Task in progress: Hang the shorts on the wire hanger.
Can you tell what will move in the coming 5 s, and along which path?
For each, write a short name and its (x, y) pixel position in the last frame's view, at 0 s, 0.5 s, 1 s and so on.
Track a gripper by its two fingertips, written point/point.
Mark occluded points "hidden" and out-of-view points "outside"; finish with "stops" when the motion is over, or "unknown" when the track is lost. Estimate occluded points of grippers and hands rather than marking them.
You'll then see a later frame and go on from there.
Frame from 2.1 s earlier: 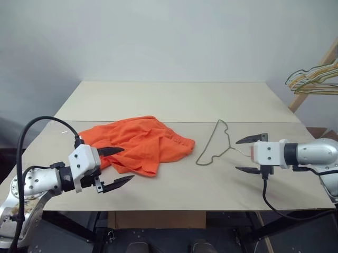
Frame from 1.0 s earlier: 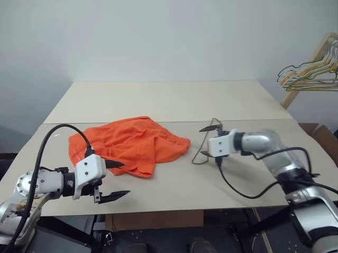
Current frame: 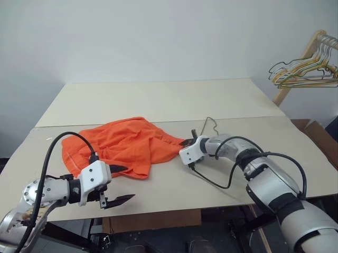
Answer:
orange shorts: (123, 147) (124, 148) (123, 151) (122, 153) (121, 154) (119, 156) (118, 156) (119, 158) (133, 170) (136, 115) (136, 101)
green wire hanger: (211, 143) (211, 143) (211, 143) (211, 143) (211, 143) (211, 143) (211, 143) (211, 143) (211, 143) (219, 144) (219, 144)
left gripper: (128, 169)/(135, 195) (127, 161)/(133, 186) (125, 171)/(126, 183) (117, 179)/(118, 183) (111, 177)/(110, 191) (119, 180)/(118, 207) (121, 190)/(120, 210) (116, 197)/(117, 201) (93, 206)/(93, 210) (80, 94)/(80, 97) (76, 70)/(77, 74)
right gripper: (179, 144)/(181, 147) (180, 150)/(182, 152) (180, 155)/(182, 157) (181, 154)/(182, 157) (180, 155)/(182, 157) (179, 155)/(181, 157) (178, 155)/(180, 157) (180, 159)/(182, 161) (195, 179)/(198, 181) (196, 106)/(197, 109) (194, 86)/(196, 89)

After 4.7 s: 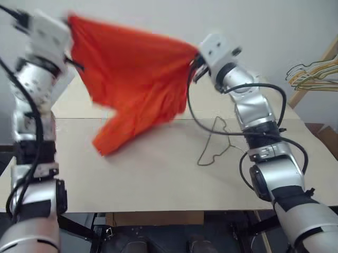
orange shorts: (135, 80) (138, 115) (140, 150) (142, 165) (142, 166) (142, 167) (139, 168) (137, 168) stops
green wire hanger: (220, 143) (218, 144) (215, 144) (214, 144) (215, 144) (217, 145) (219, 145) (220, 145) (220, 145) (218, 139) (199, 111)
left gripper: (69, 22)/(70, 25) (81, 102)/(82, 106) (92, 182)/(94, 187) (101, 199)/(104, 209) (112, 165)/(118, 189) (127, 151)/(132, 180) (134, 152)/(138, 180) (137, 153)/(141, 181) (142, 152)/(146, 182) (140, 130)/(151, 150) (150, 106)/(156, 116)
right gripper: (196, 55)/(197, 58) (193, 107)/(195, 110) (191, 160)/(193, 163) (190, 175)/(194, 180) (194, 156)/(202, 163) (204, 156)/(213, 163) (213, 140)/(212, 150) (210, 137)/(202, 146) (207, 148)/(204, 152) (205, 149)/(205, 151) (194, 132)/(192, 135)

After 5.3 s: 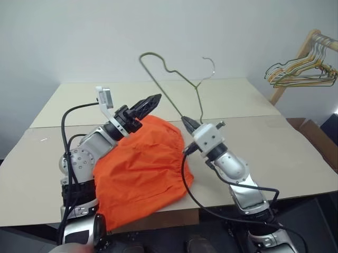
green wire hanger: (181, 87) (165, 89) (156, 90) (145, 84) (149, 89) (154, 90) (156, 89) (199, 123) (221, 154) (222, 162) (222, 171)
left gripper: (161, 94)/(160, 99) (155, 89)/(155, 92) (147, 84)/(147, 87) (128, 75)/(129, 78) (126, 81)/(127, 84) (136, 88)/(138, 92) (149, 104)/(150, 110) (151, 147)/(153, 165) (148, 164)/(149, 188) (147, 168)/(148, 193) (146, 173)/(147, 198)
right gripper: (183, 116)/(181, 119) (180, 117)/(174, 125) (184, 115)/(171, 130) (197, 129)/(188, 144) (191, 147)/(192, 162) (182, 149)/(184, 162) (180, 151)/(180, 155) (214, 172)/(214, 175) (235, 192)/(235, 195) (238, 200)/(238, 203) (241, 207)/(241, 210)

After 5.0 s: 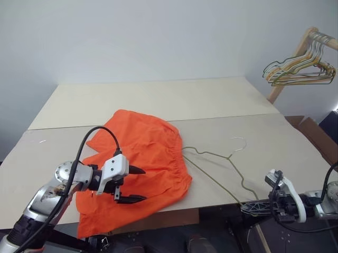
orange shorts: (134, 171) (134, 170) (136, 169) (137, 168) (138, 166) (141, 159) (144, 153) (139, 154) (133, 159) stops
green wire hanger: (222, 171) (212, 161) (204, 155) (194, 150) (190, 143) (189, 130) (187, 117) (175, 116) (161, 125) (158, 130) (158, 128)
left gripper: (146, 173)/(147, 198) (146, 175)/(147, 200) (145, 177)/(147, 203) (145, 178)/(147, 203) (146, 173)/(148, 198) (147, 160)/(150, 186) (148, 147)/(152, 173) (140, 100)/(144, 126) (133, 96)/(132, 116) (134, 114)/(133, 126) (130, 120)/(133, 126)
right gripper: (241, 207)/(241, 210) (231, 193)/(231, 195) (221, 185)/(221, 188) (210, 177)/(210, 180) (205, 171)/(205, 173) (203, 161)/(203, 164) (201, 152)/(201, 154) (197, 147)/(196, 149) (191, 149)/(191, 151) (189, 151)/(189, 153) (194, 147)/(193, 150)

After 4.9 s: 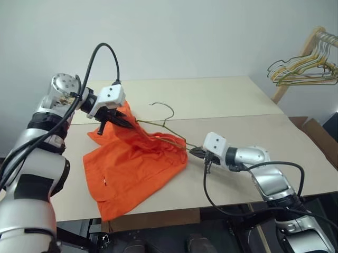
orange shorts: (132, 160) (130, 159) (127, 160) (127, 160) (136, 161) (144, 164) (159, 160) (173, 157) (176, 159) stops
green wire hanger: (158, 130) (156, 119) (154, 119) (154, 117) (151, 121) (154, 120) (159, 119) (165, 119) (172, 123) (174, 123) (175, 124)
left gripper: (130, 121)/(134, 128) (127, 113)/(132, 121) (125, 113)/(129, 121) (124, 113)/(128, 120) (122, 117)/(127, 123) (123, 118)/(127, 124) (126, 116)/(131, 123) (130, 115)/(135, 122) (140, 118)/(144, 124) (143, 117)/(146, 124) (143, 117)/(147, 124)
right gripper: (190, 150)/(189, 152) (214, 133)/(207, 142) (186, 151)/(180, 158) (177, 152)/(177, 154) (191, 150)/(190, 153) (198, 150)/(198, 152) (210, 136)/(208, 139) (222, 122)/(219, 125) (214, 122)/(213, 126) (211, 124)/(207, 131) (208, 127)/(201, 137)

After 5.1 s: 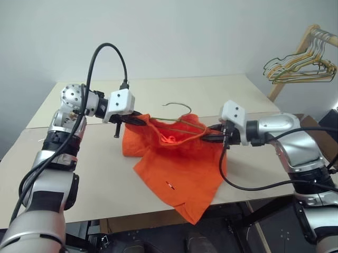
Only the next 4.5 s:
orange shorts: (178, 160) (178, 158) (204, 150) (248, 143) (291, 136) (298, 140) stops
green wire hanger: (175, 124) (177, 118) (224, 103) hidden hidden hidden hidden hidden hidden hidden
left gripper: (144, 118)/(147, 124) (142, 109)/(146, 129) (133, 85)/(141, 111) (141, 91)/(151, 116) (147, 92)/(158, 116) (150, 94)/(161, 119) (150, 97)/(162, 122) (151, 97)/(162, 124) (148, 100)/(160, 126) (142, 108)/(153, 133)
right gripper: (208, 127)/(200, 138) (208, 129)/(203, 134) (242, 125)/(240, 128) outside outside outside outside outside outside (303, 56)/(266, 65)

